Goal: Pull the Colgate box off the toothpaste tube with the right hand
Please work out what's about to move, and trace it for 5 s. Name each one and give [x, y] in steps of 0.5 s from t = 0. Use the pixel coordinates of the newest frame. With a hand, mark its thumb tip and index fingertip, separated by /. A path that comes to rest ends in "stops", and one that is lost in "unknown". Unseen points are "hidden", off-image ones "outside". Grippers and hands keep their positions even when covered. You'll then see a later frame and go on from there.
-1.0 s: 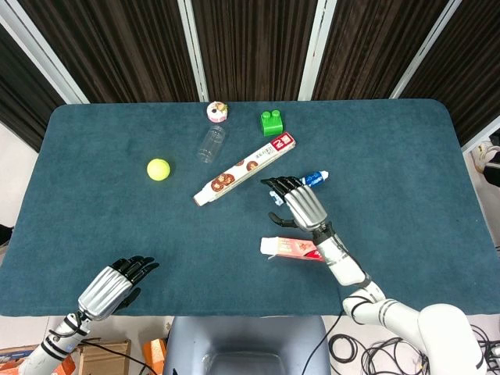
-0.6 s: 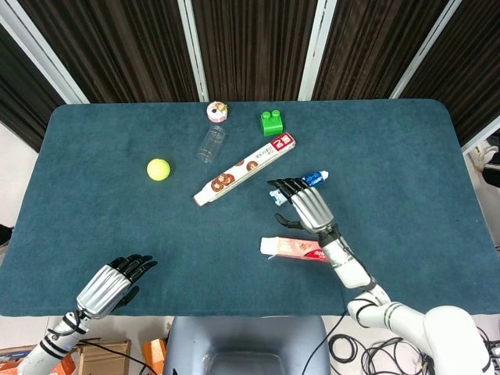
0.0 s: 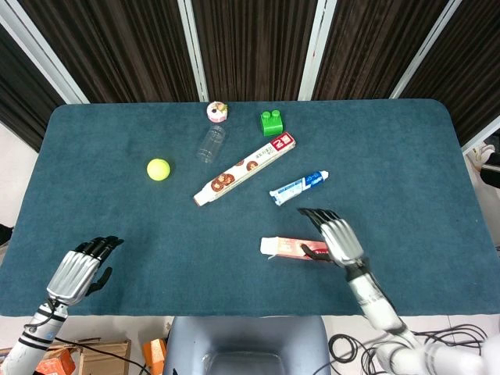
pink and red Colgate box: [302, 249] [302, 249] [302, 249] [302, 249] [304, 245] [316, 249] [337, 239] [350, 233] [354, 238] [334, 267] [330, 271]
pale pink toothpaste tube: hidden hidden hidden hidden hidden hidden [314, 242] [301, 245] stops
left robot hand: [110, 269]/[123, 241] [110, 271]/[123, 244] [115, 275]/[129, 248] [116, 277]/[131, 249] stops
right robot hand: [302, 245]/[298, 209] [328, 268]/[323, 226] [323, 265]/[318, 228] [321, 262]/[320, 236] [323, 259]/[323, 235] [343, 259]/[334, 234] [358, 249]/[352, 228] [374, 245]/[368, 224] [383, 254]/[378, 226] [356, 278]/[352, 250] [358, 279]/[349, 242]

